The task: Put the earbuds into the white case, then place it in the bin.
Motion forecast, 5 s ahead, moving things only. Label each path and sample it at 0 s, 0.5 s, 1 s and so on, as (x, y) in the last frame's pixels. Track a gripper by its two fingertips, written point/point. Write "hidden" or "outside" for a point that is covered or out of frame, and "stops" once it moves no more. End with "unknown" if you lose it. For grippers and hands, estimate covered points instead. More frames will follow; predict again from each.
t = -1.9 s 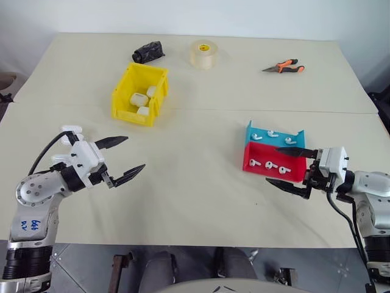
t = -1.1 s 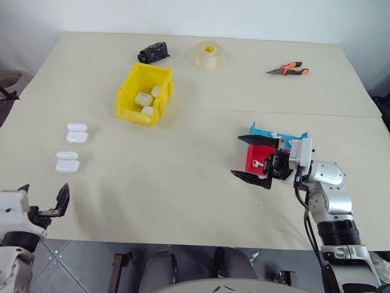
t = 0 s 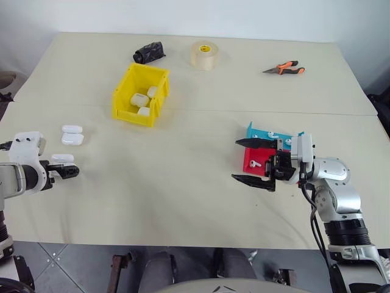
white earbud charging case: (63, 164) (63, 164) (60, 165) (122, 139) (197, 163) (214, 167) (218, 174) (219, 173) (220, 171) stops
white earbud: hidden hidden hidden hidden (289, 173) (289, 173) (289, 173) (289, 173) (289, 172) (286, 170) (266, 159)
left gripper: (56, 179)/(79, 170) (58, 176)/(82, 169) (62, 175)/(76, 170) (115, 134)/(136, 150) (196, 150)/(207, 179) (214, 153)/(224, 184) (220, 159)/(227, 192) (221, 157)/(228, 191) (221, 156)/(230, 189) stops
right gripper: (235, 142)/(231, 175) (236, 142)/(230, 175) (236, 145)/(230, 178) (255, 140)/(247, 172) (304, 158)/(289, 187) (303, 158)/(290, 186) (291, 154)/(286, 183) (289, 159)/(286, 180) (287, 163)/(285, 177) (283, 165)/(282, 173) (264, 153)/(262, 162)

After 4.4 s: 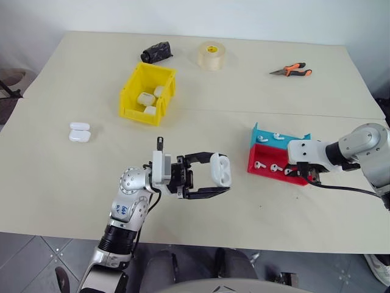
white earbud charging case: (221, 170) (220, 169) (220, 167) (220, 165) (221, 166) (222, 166) (216, 158) (213, 155) (217, 158) stops
white earbud: (289, 172) (270, 161) (251, 150) (232, 146) (229, 153) (227, 159) (220, 152) (217, 149) (220, 152) stops
left gripper: (222, 155)/(230, 189) (221, 155)/(229, 187) (221, 154)/(229, 185) (221, 154)/(228, 184) (221, 154)/(228, 184) (222, 154)/(229, 184) (217, 147)/(224, 176) (214, 144)/(222, 173) (218, 146)/(225, 175) stops
right gripper: (286, 167)/(286, 175) (268, 156)/(266, 164) (249, 144)/(246, 153) (230, 140)/(225, 150) (232, 139)/(225, 157) (234, 138)/(224, 165) (285, 141)/(272, 172) (308, 132)/(293, 159) (301, 118)/(288, 141) (296, 125)/(288, 143) (291, 133)/(287, 146)

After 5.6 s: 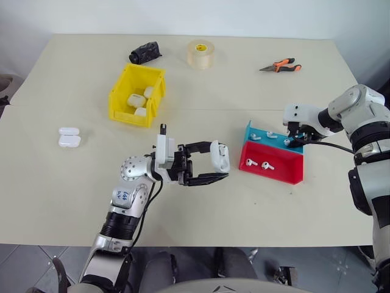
white earbud charging case: (220, 157) (219, 157) (216, 156) (214, 146) (217, 143) (218, 144) (217, 144) (209, 151) (210, 158) (191, 146) (143, 118)
white earbud: (224, 151) (223, 151) (219, 150) (217, 140) (221, 137) (222, 137) (220, 139) hidden hidden hidden hidden
white earbud: (288, 142) (285, 140) (275, 116) (248, 132) (233, 140) (225, 144) (222, 149) hidden hidden hidden hidden
left gripper: (221, 145)/(229, 175) (221, 145)/(229, 175) (217, 145)/(225, 174) (214, 137)/(223, 163) (218, 135)/(227, 161) (219, 135)/(228, 161) (217, 137)/(226, 162) (210, 143)/(216, 166) (211, 148)/(214, 170) (191, 138)/(197, 156) (138, 114)/(153, 123)
right gripper: (289, 138)/(287, 146) (285, 137)/(283, 143) (275, 112)/(273, 120) (249, 129)/(244, 138) (233, 136)/(229, 145) (227, 139)/(222, 151) (228, 140)/(222, 162) (224, 144)/(221, 159) (217, 153)/(217, 157) (229, 153)/(227, 161) (245, 137)/(236, 157)

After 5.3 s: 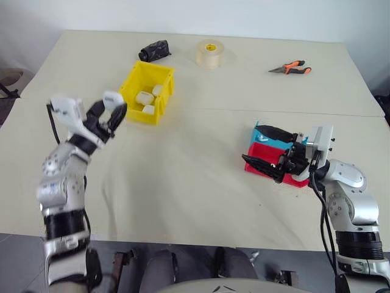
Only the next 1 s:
white earbud charging case: (113, 101) (130, 91) (137, 90)
left gripper: (105, 100)/(126, 103) (120, 83)/(143, 91) (131, 119)/(147, 141)
right gripper: (255, 127)/(241, 156) (252, 124)/(238, 153) (256, 135)/(245, 163)

